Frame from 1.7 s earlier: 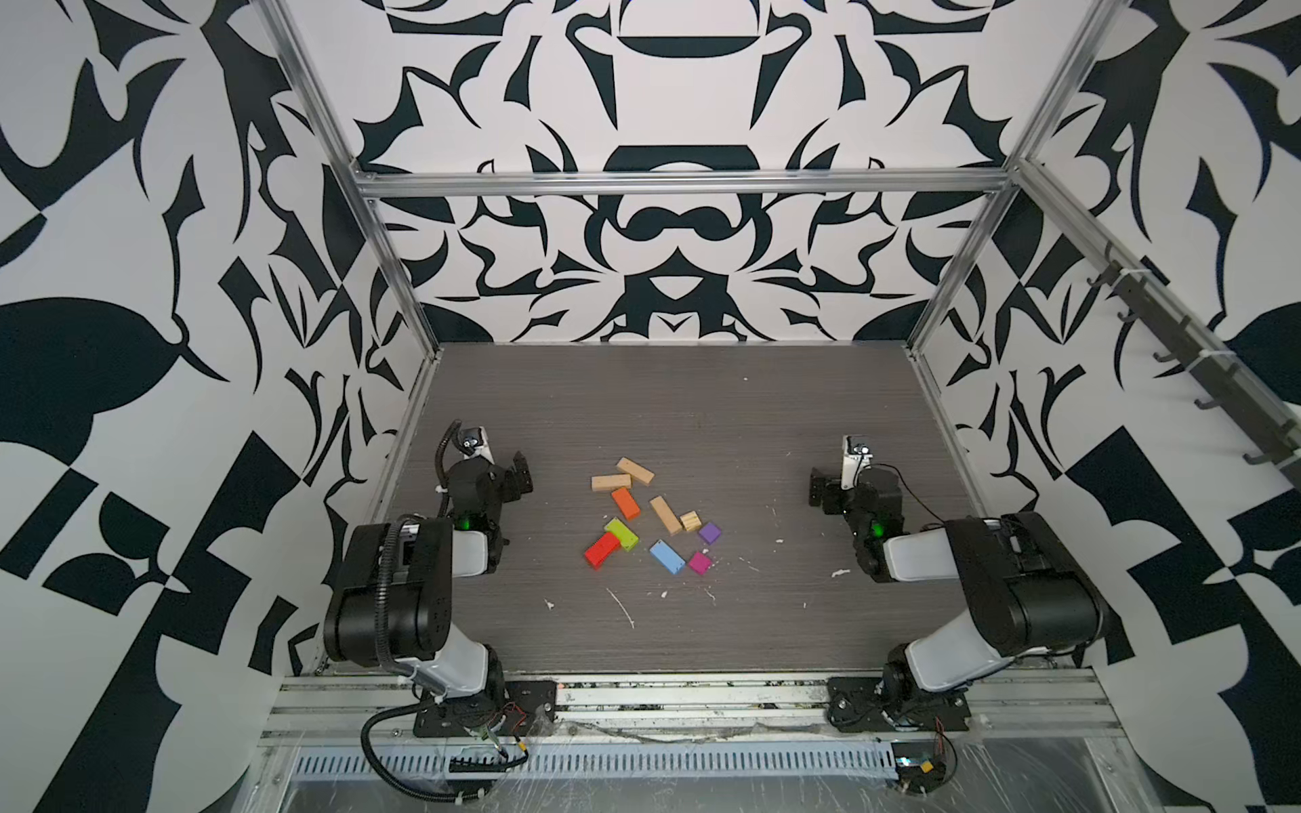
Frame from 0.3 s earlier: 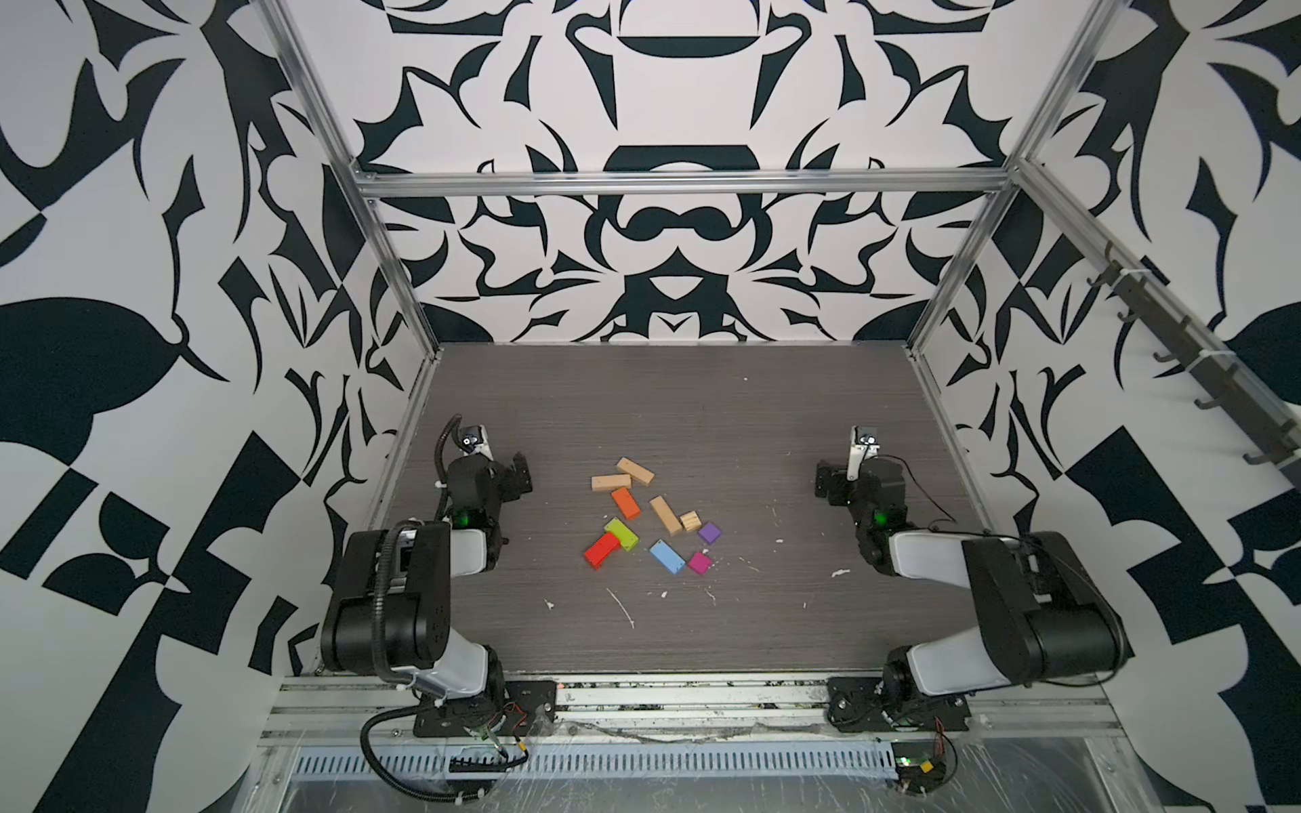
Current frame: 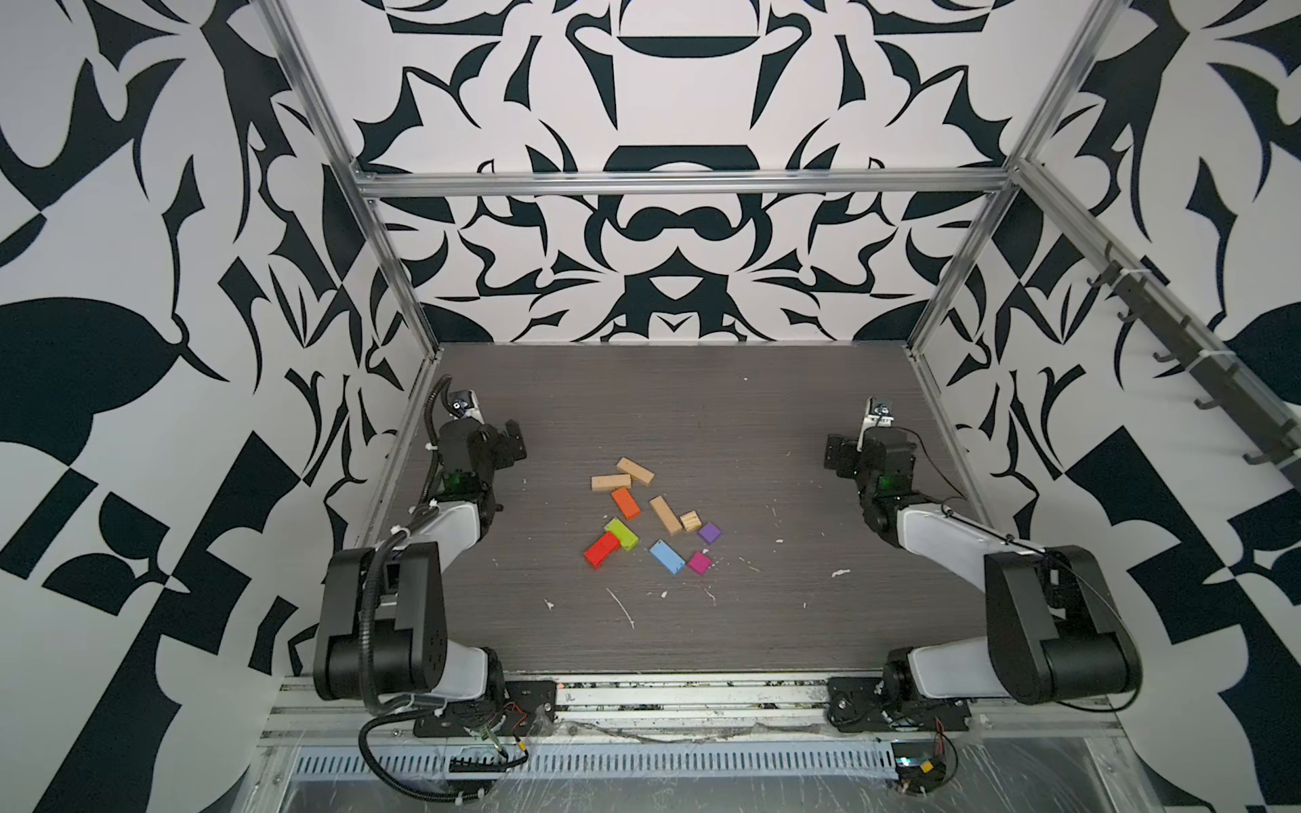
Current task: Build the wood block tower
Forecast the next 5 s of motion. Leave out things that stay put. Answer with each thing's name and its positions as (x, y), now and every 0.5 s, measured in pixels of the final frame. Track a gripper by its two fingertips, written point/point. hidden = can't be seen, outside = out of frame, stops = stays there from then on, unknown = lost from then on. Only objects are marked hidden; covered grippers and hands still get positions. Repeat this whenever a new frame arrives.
robot's left gripper: (460, 435)/(510, 423) (459, 419)/(508, 396) (517, 447)/(563, 426) (570, 464)/(617, 453) (601, 442)/(648, 443) (624, 448)/(662, 457) (619, 457)/(657, 468) (625, 464)/(661, 476) (625, 465)/(662, 479) (632, 466)/(668, 474) (662, 459)/(700, 454)
robot's right gripper: (837, 436)/(891, 442) (819, 432)/(872, 440) (787, 457)/(838, 468) (763, 471)/(808, 478) (757, 479)/(802, 485) (759, 487)/(806, 492) stops

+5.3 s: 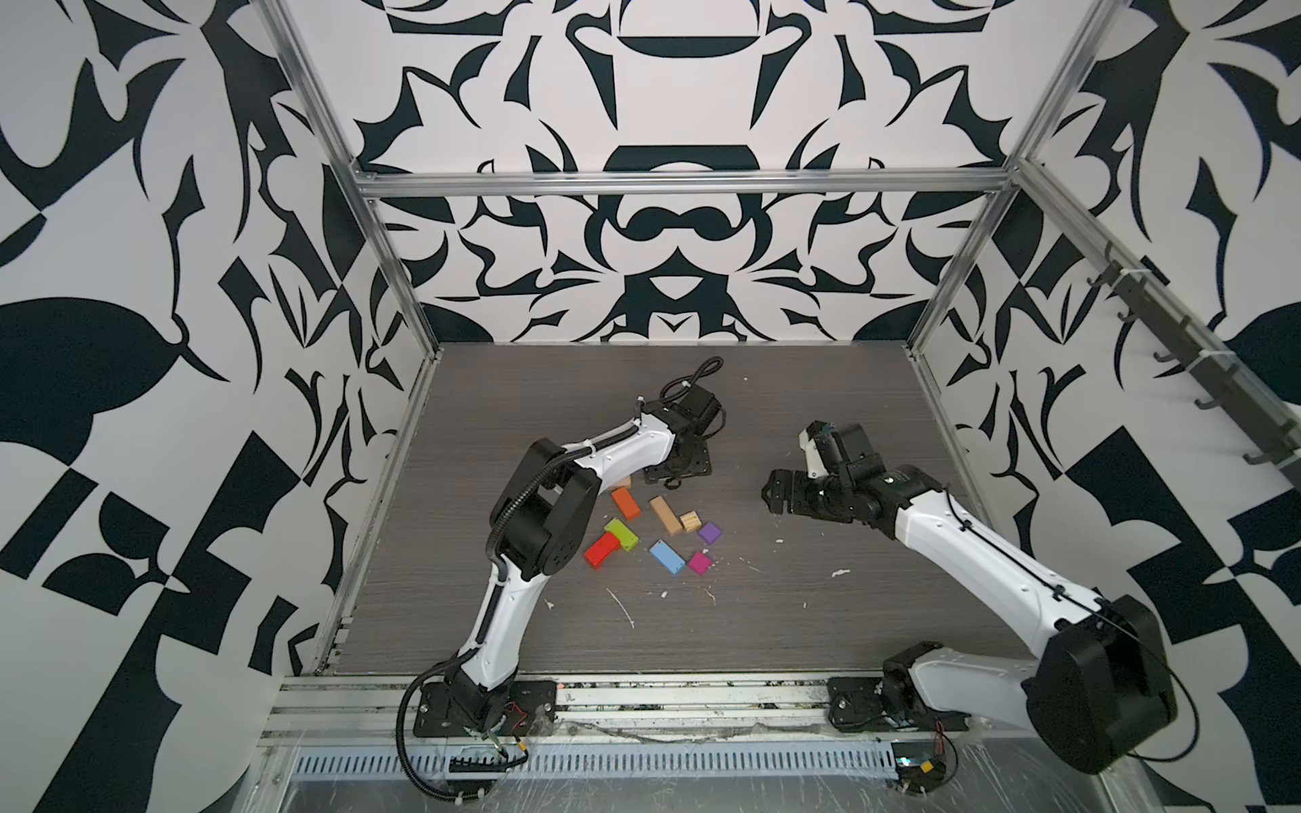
robot's left gripper: (660, 473)/(698, 468) (658, 471)/(696, 467) (660, 474)/(697, 471) (661, 474)/(697, 472) (661, 474)/(698, 471) (659, 474)/(705, 471) (660, 471)/(707, 473) (653, 433)/(703, 435) (594, 463)/(644, 460) (591, 471)/(639, 468) (592, 477)/(636, 474)
robot's right gripper: (763, 494)/(810, 501) (761, 494)/(808, 501) (761, 494)/(808, 501) (761, 494)/(808, 501) (761, 494)/(808, 501) (761, 495)/(808, 502) (761, 495)/(808, 502) (761, 496)/(808, 503) (754, 493)/(799, 494) (747, 485)/(788, 482) (747, 485)/(787, 481)

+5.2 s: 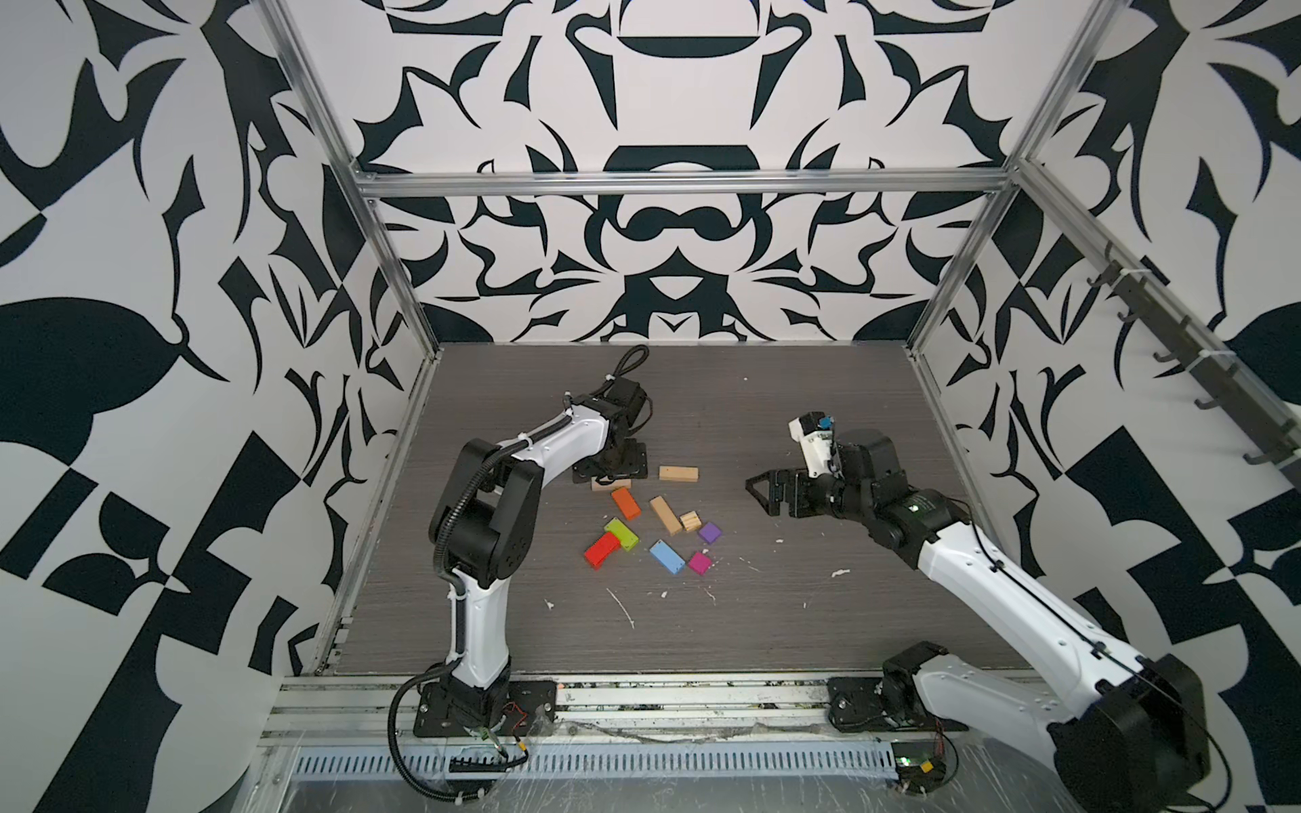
long natural wood block: (610, 482) (610, 482) (610, 482) (624, 478) (642, 474) (656, 478) (670, 482) stops
robot's left gripper: (590, 476)/(634, 473) (587, 483)/(629, 479) (590, 482)/(628, 478) (595, 482)/(632, 478) (625, 472)/(664, 471) (650, 472)/(689, 473) (656, 481)/(694, 483) stops

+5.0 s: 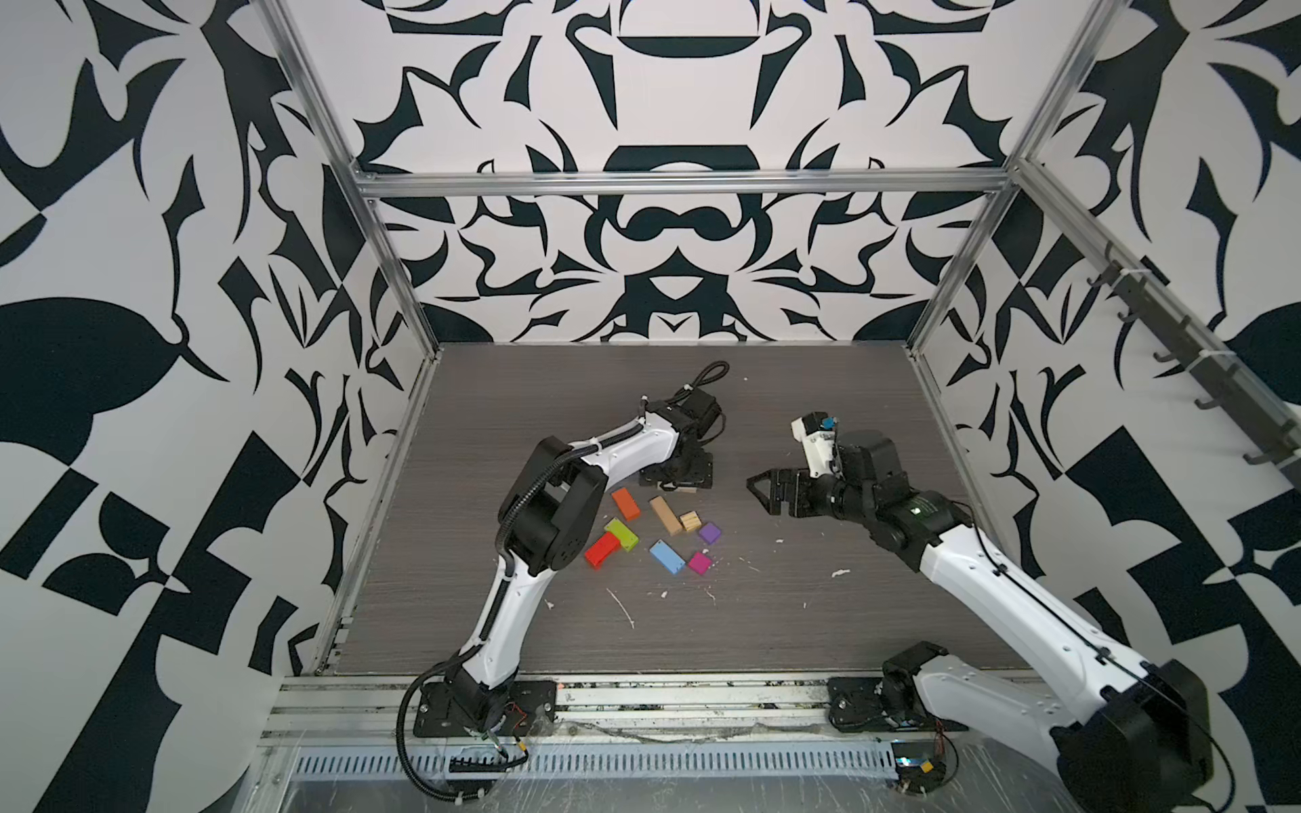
robot's left gripper: (657, 481)/(701, 483) (658, 482)/(700, 484) (653, 485)/(700, 488) (649, 487)/(698, 491) (646, 482)/(694, 497) (648, 494)/(687, 524) (649, 499)/(682, 534) (650, 501)/(682, 535) (653, 500)/(683, 531) (653, 504)/(681, 530) (647, 511)/(679, 532)

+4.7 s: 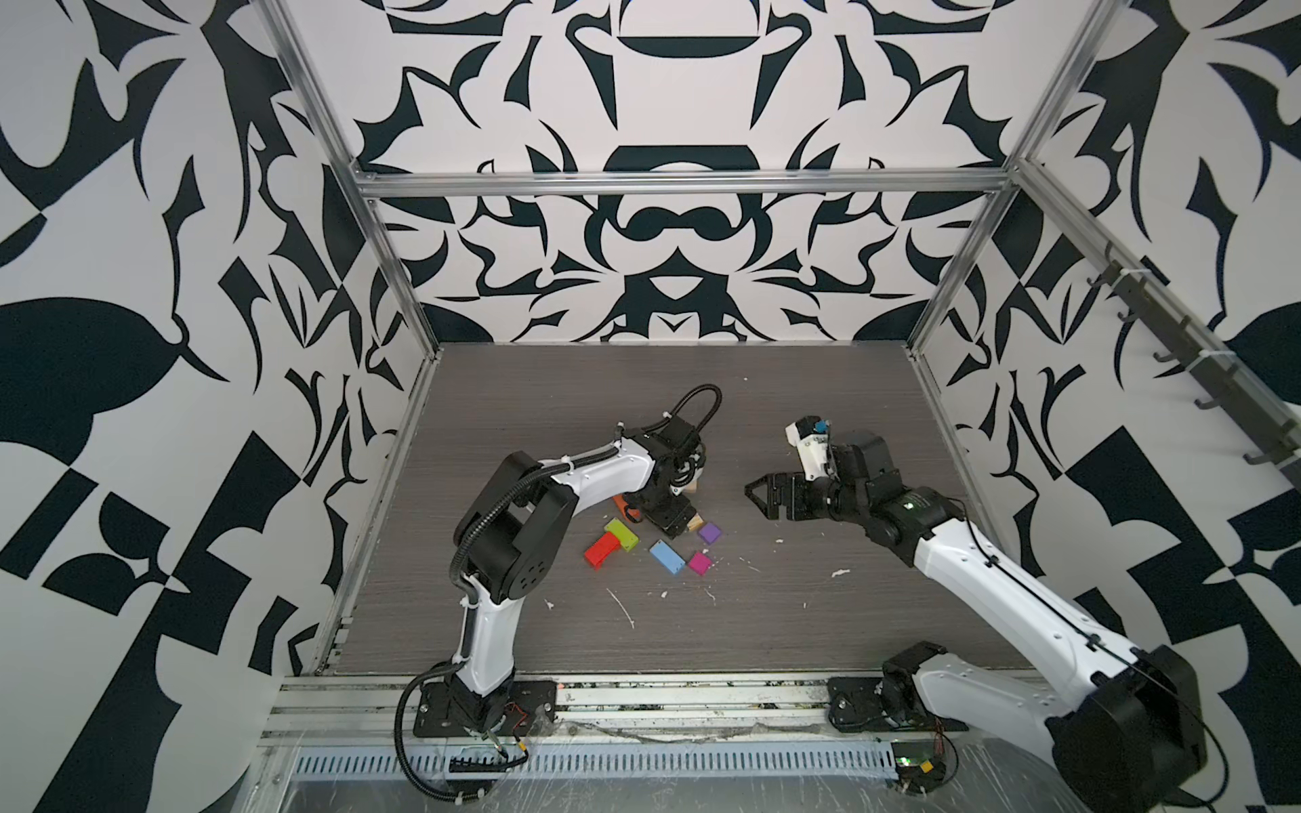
robot's left gripper: (650, 508)/(680, 532) (646, 513)/(681, 530) (648, 509)/(686, 517) (652, 501)/(691, 501) stops

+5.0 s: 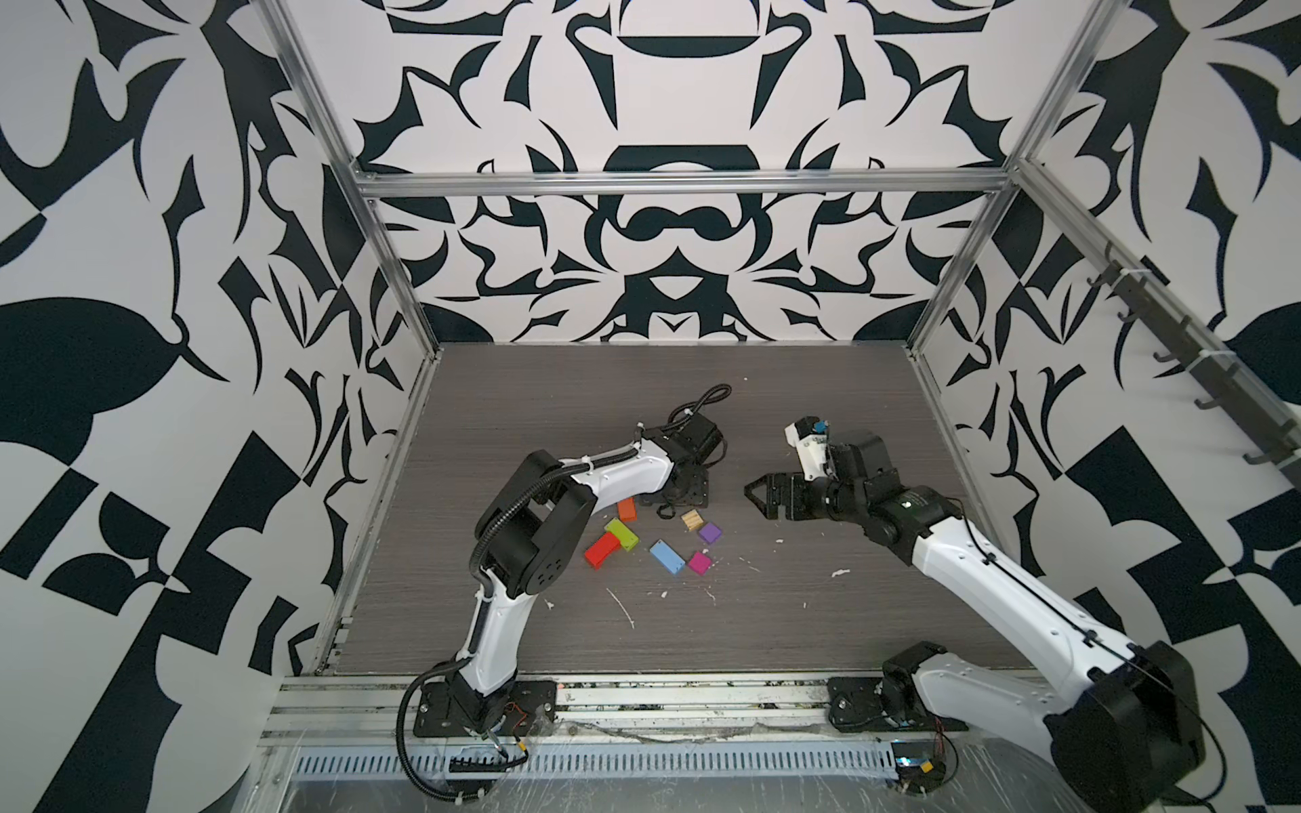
robot's left gripper: (658, 496)/(696, 497) (658, 495)/(696, 496) (658, 495)/(697, 495) (658, 495)/(697, 495) (655, 495)/(699, 496) (655, 494)/(703, 495) (655, 493)/(704, 493) (651, 475)/(702, 476) (610, 485)/(659, 476) (600, 497)/(648, 482) (601, 496)/(648, 480)
robot's right gripper: (745, 491)/(785, 489) (745, 491)/(785, 489) (745, 491)/(785, 489) (745, 491)/(785, 489) (745, 491)/(785, 489) (745, 491)/(785, 489) (746, 495)/(788, 495) (741, 510)/(787, 516) (714, 505)/(762, 506) (707, 505)/(755, 503) (701, 500)/(748, 497)

